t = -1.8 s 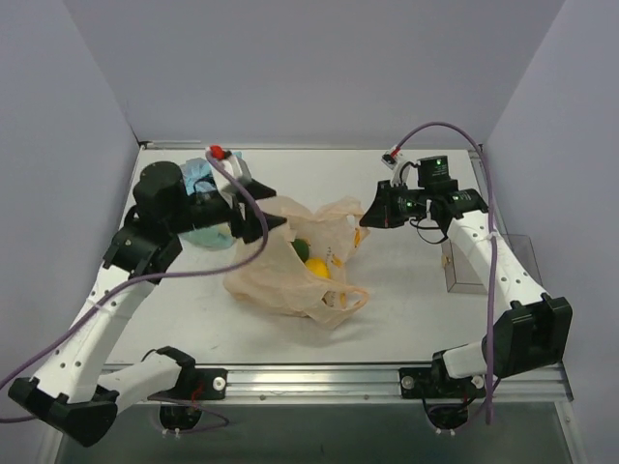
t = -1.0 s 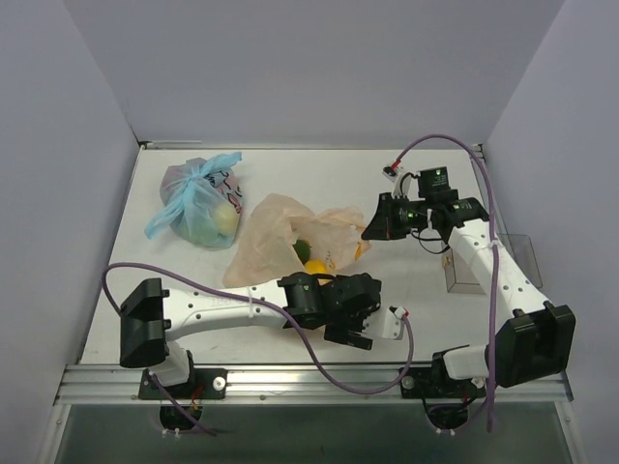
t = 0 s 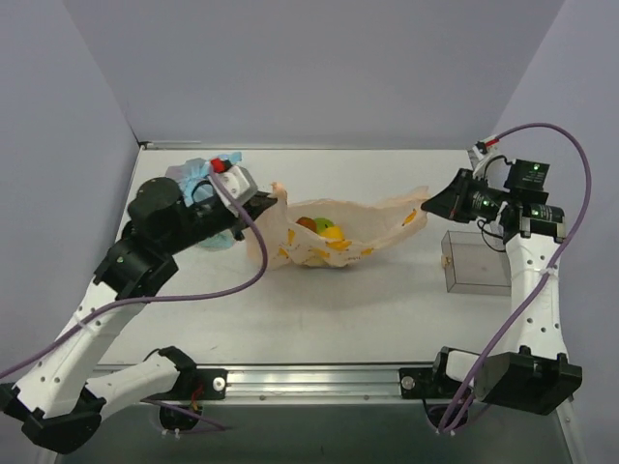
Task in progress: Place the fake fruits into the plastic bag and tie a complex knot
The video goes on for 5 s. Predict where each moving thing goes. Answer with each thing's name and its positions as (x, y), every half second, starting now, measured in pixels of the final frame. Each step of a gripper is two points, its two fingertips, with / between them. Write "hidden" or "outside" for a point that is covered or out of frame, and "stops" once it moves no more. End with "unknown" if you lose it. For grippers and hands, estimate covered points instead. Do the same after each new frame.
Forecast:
orange plastic bag with banana print: (329, 232) (308, 253) (288, 274) (288, 273) (289, 274) (291, 277) (293, 280) stops
robot's left gripper: (277, 197)/(277, 197) (251, 174)/(251, 174) (241, 210)/(241, 210) (233, 176)/(252, 182) (281, 196)/(290, 240) (318, 240)/(314, 277) (308, 285)/(308, 285) (310, 279)/(310, 279) (313, 283)/(313, 283) (314, 286)/(314, 286) (312, 275)/(312, 275)
robot's right gripper: (422, 205)/(422, 205) (420, 218)/(420, 218) (401, 275)/(401, 275) (401, 239)/(401, 239) (397, 244)/(397, 244) (398, 247)/(398, 247) (390, 248)/(400, 237) (405, 260)/(422, 234) (377, 284)/(381, 247) (348, 271)/(349, 256) (354, 247)/(354, 247)

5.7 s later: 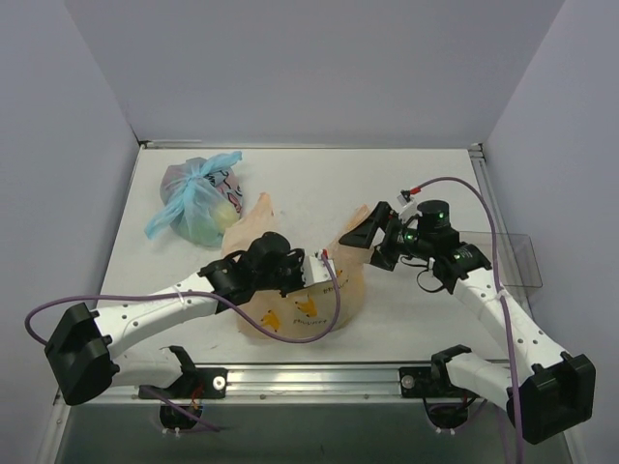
orange plastic bag with banana print: (293, 278) (293, 279) (293, 280) (295, 278) (295, 286) (293, 288) (293, 288) (290, 286) (289, 288) (292, 291) (300, 294)
robot's left gripper: (311, 276)/(311, 276) (313, 276)/(313, 277) (317, 277)/(317, 277) (316, 260)/(316, 261) (319, 273)/(319, 273) (316, 271)/(316, 271) (306, 254)/(311, 275) (216, 218)/(245, 232) (234, 245)/(258, 244) (262, 252)/(287, 250) (292, 248)/(292, 248)
robot's right gripper: (340, 242)/(354, 257) (332, 244)/(349, 256) (324, 252)/(333, 257) (334, 244)/(334, 244) (335, 263)/(335, 263) (334, 284)/(337, 260) (334, 263)/(334, 263) (337, 269)/(337, 269) (332, 292)/(332, 292) (328, 306)/(328, 306) (336, 308)/(336, 308)

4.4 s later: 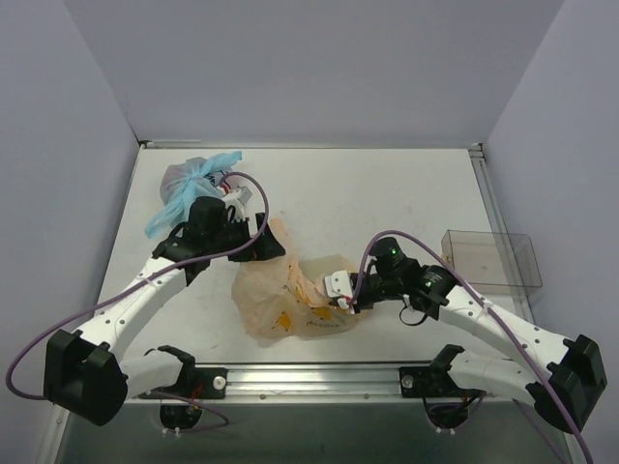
orange plastic bag with banana print: (291, 291) (299, 294) (304, 296) (304, 298) stops
robot's left gripper: (259, 253)/(284, 251) (291, 246)/(291, 246) (291, 278)/(291, 278) (307, 281)/(307, 281) (305, 282)/(305, 282) (304, 283)/(304, 283) (308, 283)/(308, 283) (313, 275)/(313, 275) (318, 281)/(318, 281) (310, 273)/(311, 287) (295, 219)/(303, 244)
robot's right gripper: (328, 304)/(328, 304) (334, 309)/(334, 309) (335, 299)/(335, 299) (328, 305)/(329, 284) (351, 288)/(360, 265) (368, 304)/(369, 265) (335, 278)/(335, 278) (330, 286)/(331, 276) (326, 296)/(327, 271) (325, 279)/(325, 279) (324, 283)/(324, 283)

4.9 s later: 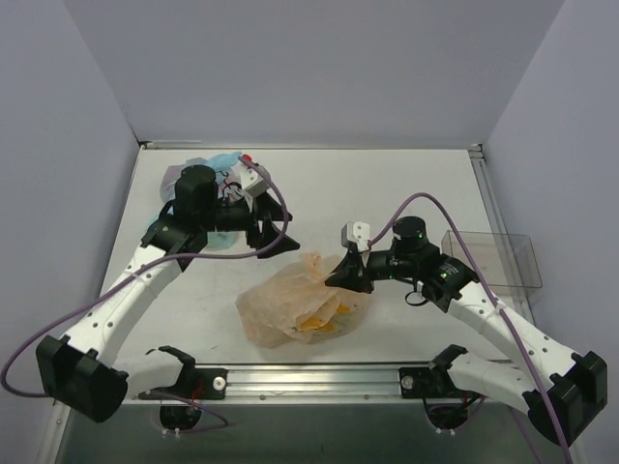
robot's left gripper: (291, 218)/(300, 244) (311, 247)/(314, 267) (317, 257)/(317, 257) (318, 255)/(318, 255) (312, 253)/(312, 253) (310, 292)/(310, 292) (308, 302)/(308, 302) (303, 267)/(303, 267) (312, 296)/(312, 296) (304, 291)/(304, 291) (314, 295)/(314, 295)
robot's right gripper: (324, 283)/(324, 283) (326, 286)/(326, 286) (327, 289)/(328, 280) (321, 290)/(326, 258) (322, 271)/(322, 270) (319, 275)/(319, 275) (320, 288)/(321, 288) (322, 279)/(322, 279) (323, 275)/(323, 275) (323, 279)/(323, 279) (324, 285)/(324, 285)

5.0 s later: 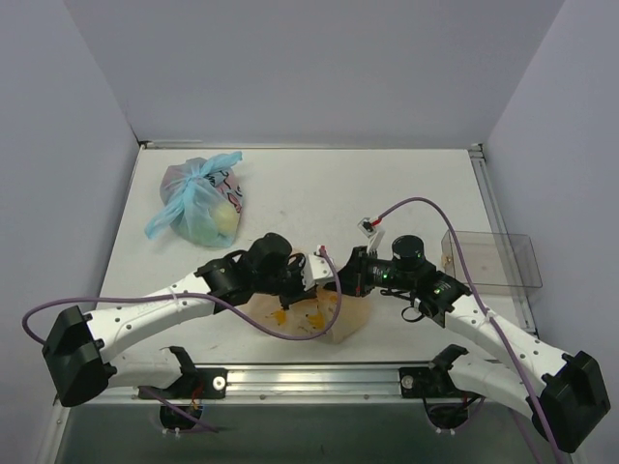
orange plastic bag with banana print: (309, 300) (312, 300) (316, 292) (317, 287) (316, 289) (318, 291) (319, 295) (317, 294) (313, 292) (325, 296) (326, 296)
robot's left gripper: (314, 295)/(314, 295) (319, 301)/(319, 301) (309, 263)/(309, 263) (308, 286)/(308, 286) (320, 281)/(320, 281) (321, 286)/(321, 286) (313, 290)/(313, 290) (325, 288)/(325, 288) (333, 290)/(333, 290) stops
robot's right gripper: (324, 285)/(324, 285) (324, 287)/(324, 287) (322, 284)/(322, 284) (323, 280)/(323, 280) (321, 284)/(321, 284) (350, 259)/(357, 253) (337, 270)/(340, 269) (321, 295)/(328, 293) (320, 291)/(326, 288) (352, 271)/(355, 268) (335, 294)/(338, 291)

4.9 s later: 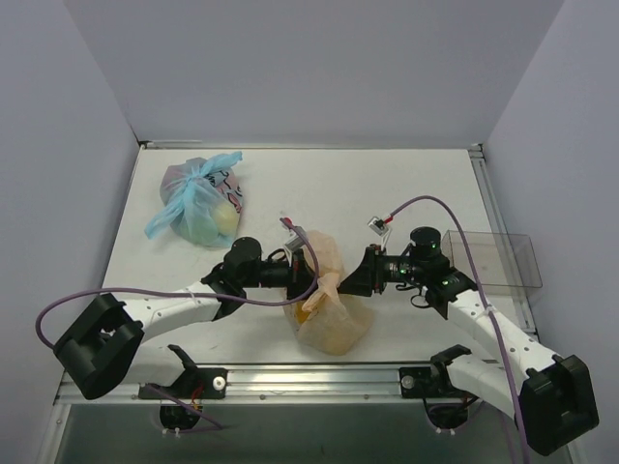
robot's left gripper: (332, 290)/(332, 290) (344, 280)/(344, 280) (348, 271)/(348, 271) (348, 273)/(348, 273) (348, 275)/(348, 275) (355, 282)/(355, 282) (353, 275)/(353, 275) (351, 284)/(351, 284) (351, 286)/(351, 286) stops
robot's right gripper: (337, 289)/(339, 287) (324, 293)/(329, 287) (343, 277)/(348, 271) (358, 259)/(360, 259) (342, 287)/(346, 279) (329, 281)/(332, 272) (328, 271)/(332, 262) (356, 274)/(361, 268) (355, 287)/(358, 281) (348, 287)/(350, 282) (356, 293)/(359, 288)

